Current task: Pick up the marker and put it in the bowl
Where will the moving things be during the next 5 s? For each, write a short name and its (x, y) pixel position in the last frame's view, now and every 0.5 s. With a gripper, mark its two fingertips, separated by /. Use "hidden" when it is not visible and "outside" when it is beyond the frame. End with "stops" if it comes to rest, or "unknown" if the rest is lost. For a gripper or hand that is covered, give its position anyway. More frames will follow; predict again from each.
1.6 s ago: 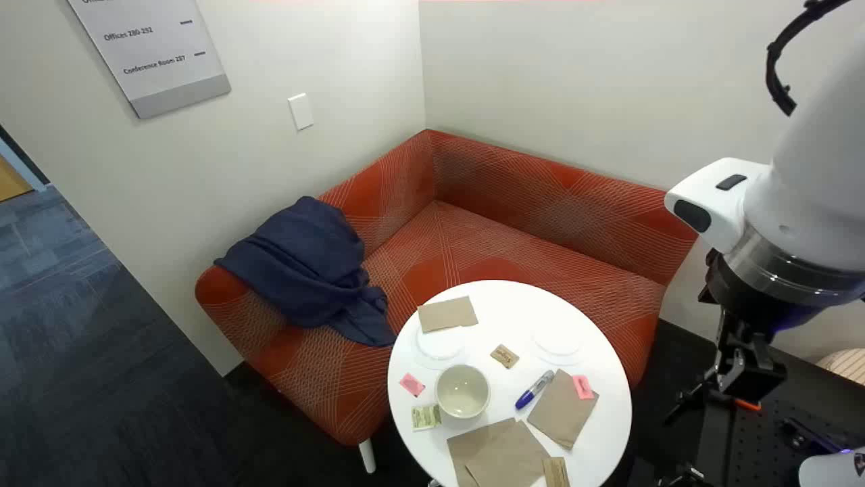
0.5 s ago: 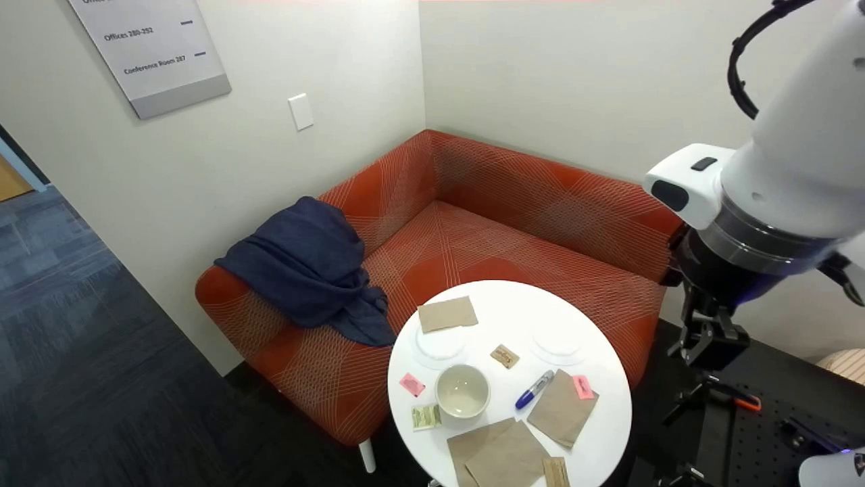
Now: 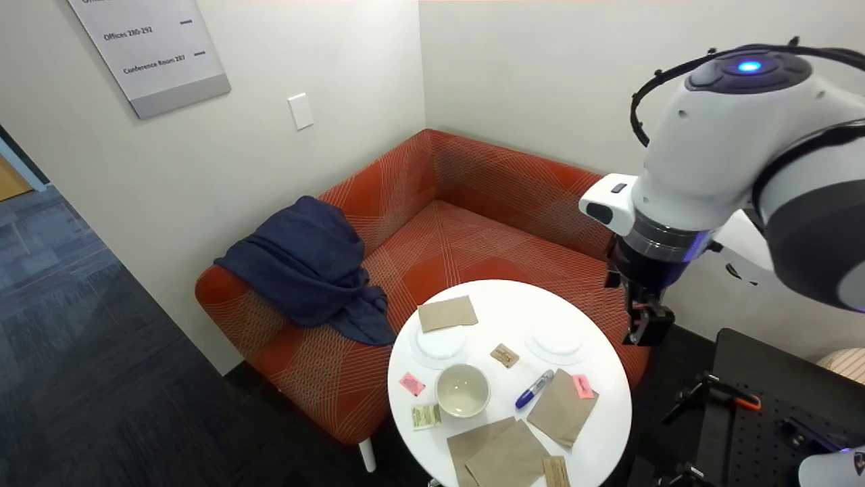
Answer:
gripper: (608, 288)/(626, 340) (567, 313)/(592, 358) (560, 340)/(586, 381) (567, 346)/(592, 386) (563, 346)/(591, 385) (551, 347)/(580, 381) (550, 358)/(581, 388) (543, 365)/(573, 393) (532, 370)/(562, 396) (527, 378)/(555, 401) (528, 385)/(544, 397)

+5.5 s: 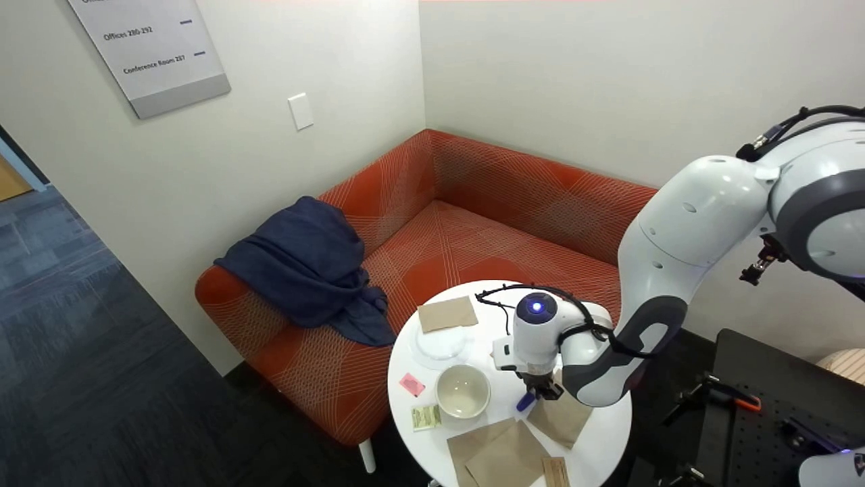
blue-capped marker: (535, 392) (535, 390) (538, 376) (511, 375) (487, 377) (468, 375) (453, 376) (444, 384) (450, 393) stops
gripper: (530, 388)/(537, 394) (531, 386)/(538, 392) (533, 372)/(540, 379) (507, 369)/(513, 377) (480, 371)/(487, 380) (464, 371)/(469, 380) (446, 369)/(451, 378) (439, 379)/(443, 387) (440, 385)/(445, 395) (438, 370)/(453, 400) (453, 365)/(474, 402)

